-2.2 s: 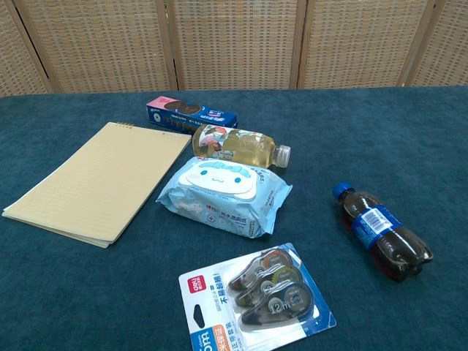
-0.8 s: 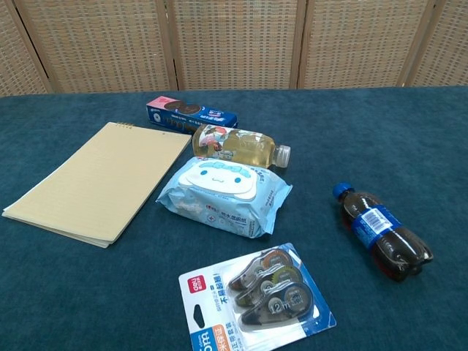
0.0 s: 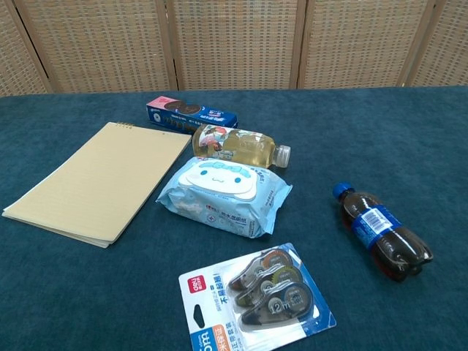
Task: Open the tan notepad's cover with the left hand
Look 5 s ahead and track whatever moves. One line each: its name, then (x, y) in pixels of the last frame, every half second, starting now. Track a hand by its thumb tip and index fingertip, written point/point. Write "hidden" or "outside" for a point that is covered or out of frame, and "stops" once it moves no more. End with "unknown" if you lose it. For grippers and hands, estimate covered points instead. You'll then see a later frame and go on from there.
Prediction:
left robot hand: outside outside (4, 232)/(37, 163) (14, 236)/(60, 170) (26, 235)/(68, 173) (34, 231)/(73, 170) (39, 233)/(78, 174) (43, 227)/(80, 170) (47, 230)/(83, 173) (51, 231)/(86, 175) (55, 228)/(88, 173)

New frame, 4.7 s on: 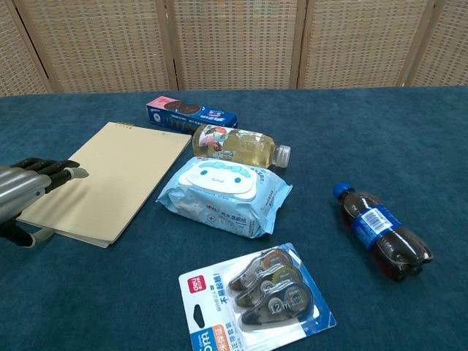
tan spiral notepad: (101, 181) (102, 179) (105, 176) (108, 174) (110, 173) (110, 173) (110, 173) (110, 173) (107, 175) (103, 179) (94, 188)
left robot hand: (53, 230)/(88, 174) (56, 226)/(88, 172) (59, 220)/(90, 168) (61, 214)/(91, 168) (65, 204)/(94, 165) (68, 200)/(99, 167) (69, 197)/(96, 175) (67, 179)/(86, 171) (64, 167)/(78, 165) (54, 170)/(70, 170) (38, 180)/(56, 178)

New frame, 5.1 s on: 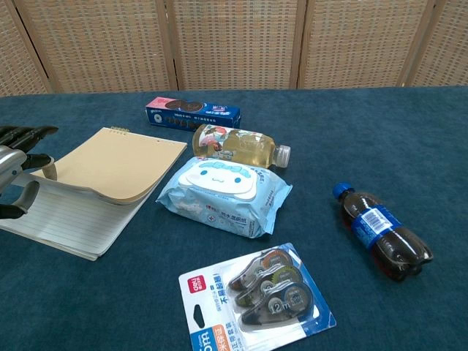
tan spiral notepad: (91, 190) (83, 205) (74, 222) (65, 237) (57, 252) (51, 264) (48, 269) (50, 255) (55, 231) (61, 209) (65, 192)
left robot hand: (35, 182)/(53, 180) (24, 188)/(45, 187) (7, 209)/(28, 208) (0, 229)/(10, 227) (0, 248)/(1, 246) (0, 263)/(0, 259) (0, 243)/(0, 239) (0, 168)/(2, 162) (4, 106)/(14, 101) (10, 62)/(24, 58) (12, 24)/(26, 20)

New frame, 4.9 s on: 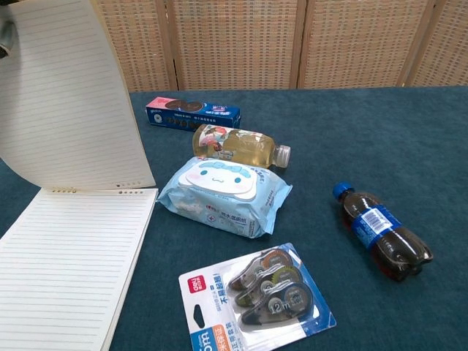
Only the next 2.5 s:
tan spiral notepad: (65, 192) (67, 190) (83, 218) stops
left robot hand: (10, 23)/(25, 20) (18, 26)/(32, 22) (23, 50)/(16, 0) (20, 69)/(31, 13) outside outside

